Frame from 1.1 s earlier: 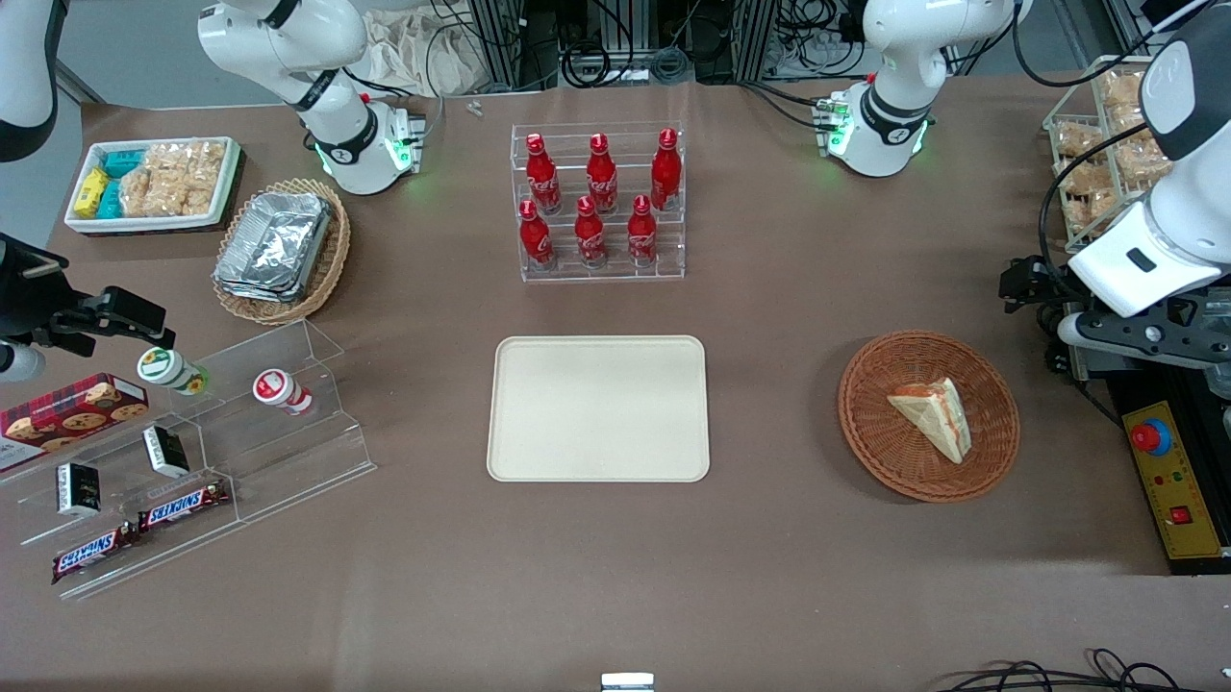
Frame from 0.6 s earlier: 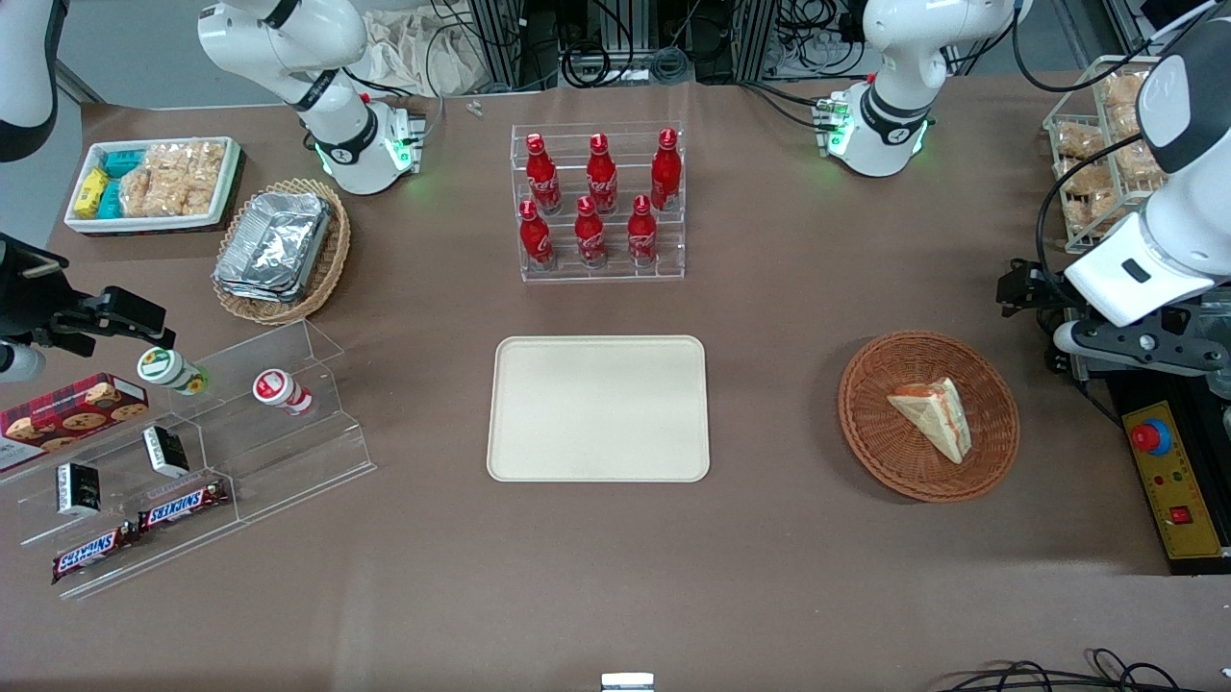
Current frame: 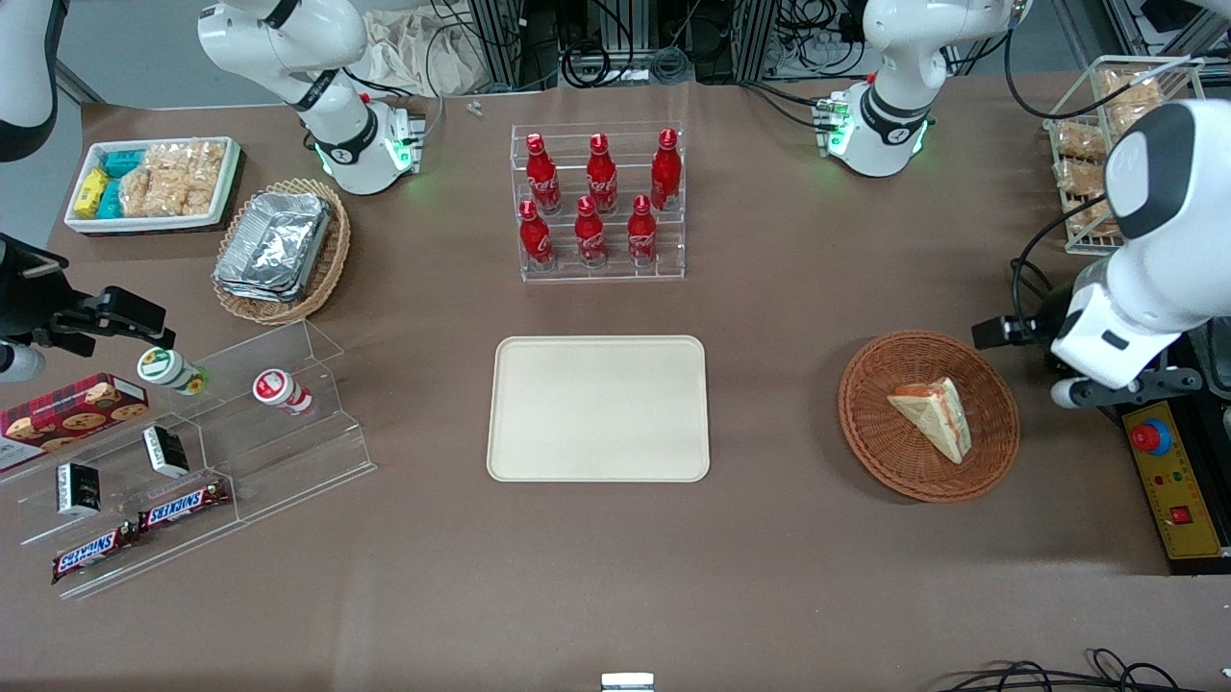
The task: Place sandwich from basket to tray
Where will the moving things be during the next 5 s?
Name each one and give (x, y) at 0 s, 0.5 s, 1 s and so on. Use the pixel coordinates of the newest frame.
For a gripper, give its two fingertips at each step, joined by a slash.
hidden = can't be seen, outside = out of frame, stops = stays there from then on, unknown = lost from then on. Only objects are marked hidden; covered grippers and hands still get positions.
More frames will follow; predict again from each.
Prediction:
wrapped triangular sandwich: (935, 415) (935, 415) (935, 415) (935, 415) (935, 415) (939, 409) (955, 389) (971, 368) (952, 359) (845, 376) (738, 394)
gripper: (981, 356)/(1049, 346) (948, 407)/(1001, 384) (938, 428)/(986, 400) (926, 431)/(969, 401) (922, 427)/(962, 397) (924, 425)/(952, 403) (936, 425)/(949, 414) (980, 398)/(990, 390) (953, 338)/(967, 332) (794, 321)/(809, 320) (686, 374)/(699, 373)

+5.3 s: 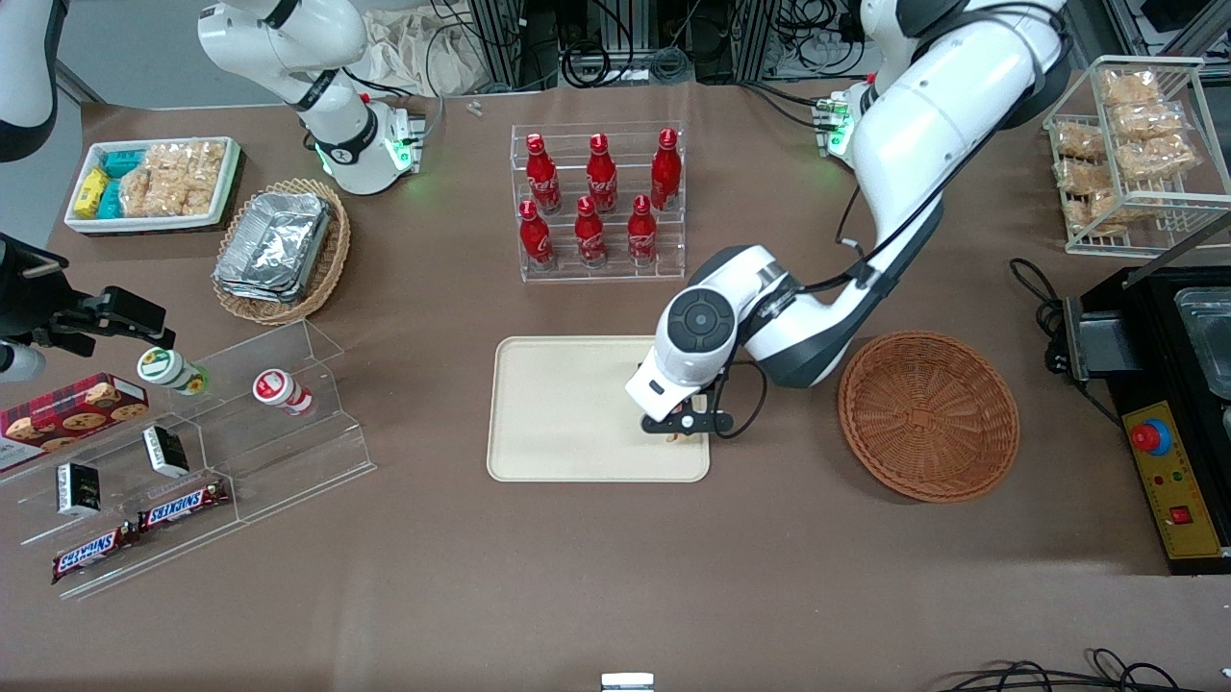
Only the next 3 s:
gripper: (671, 390)/(683, 390) (671, 399)/(682, 399) (655, 404)/(699, 404) (654, 407)/(710, 398) (748, 392)/(811, 375) (887, 372)/(961, 365) (1019, 328)/(1098, 338)

